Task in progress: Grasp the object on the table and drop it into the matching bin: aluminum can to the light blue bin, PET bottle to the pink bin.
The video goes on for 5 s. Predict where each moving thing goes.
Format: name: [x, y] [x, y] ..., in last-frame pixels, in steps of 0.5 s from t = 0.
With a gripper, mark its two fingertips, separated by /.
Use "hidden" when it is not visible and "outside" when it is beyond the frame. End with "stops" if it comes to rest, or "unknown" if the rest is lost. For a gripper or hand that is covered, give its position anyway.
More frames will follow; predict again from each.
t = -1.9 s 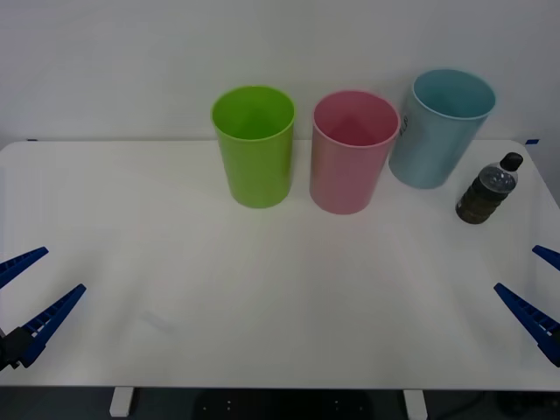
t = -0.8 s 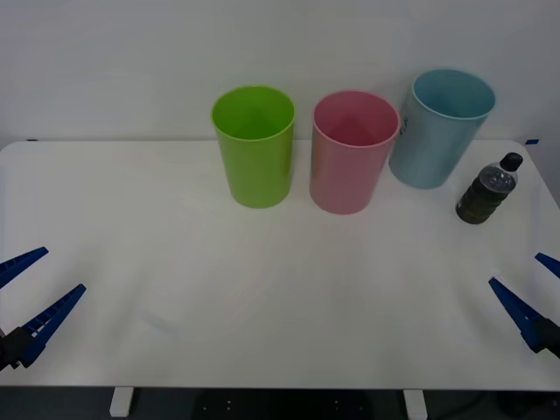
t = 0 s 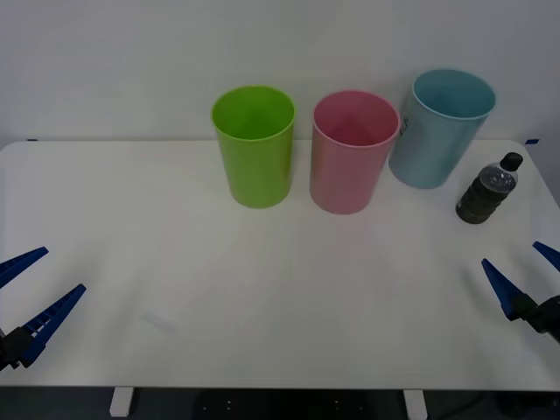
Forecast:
robot's right gripper: [488, 262]/[535, 246] [477, 245]/[522, 233] [466, 225]/[511, 217] [463, 209]/[509, 204] [464, 198]/[511, 193] [459, 189]/[507, 185] [460, 188]/[504, 185] [477, 187]/[486, 186] [472, 187]/[480, 186] [472, 191]/[480, 190] [470, 194]/[477, 192]

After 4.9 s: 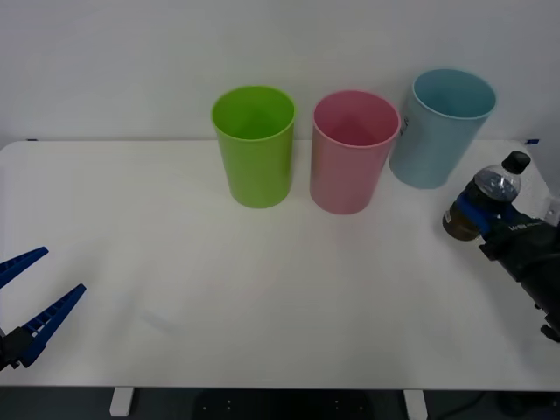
PET bottle with black cap: [483, 199] [485, 186] [475, 133] [462, 80] [431, 69] [401, 61] [380, 60] [369, 80] [348, 138] [349, 152] [352, 158]
robot's right gripper: [470, 194]/[478, 193] [470, 181]/[476, 180] [464, 128]/[470, 126] [443, 77]/[448, 75] [412, 67]/[418, 65] [383, 58]/[388, 55] [362, 60]/[368, 57] [352, 65]/[376, 52] [355, 77]/[392, 56] [382, 94]/[421, 71] [412, 138]/[452, 109]

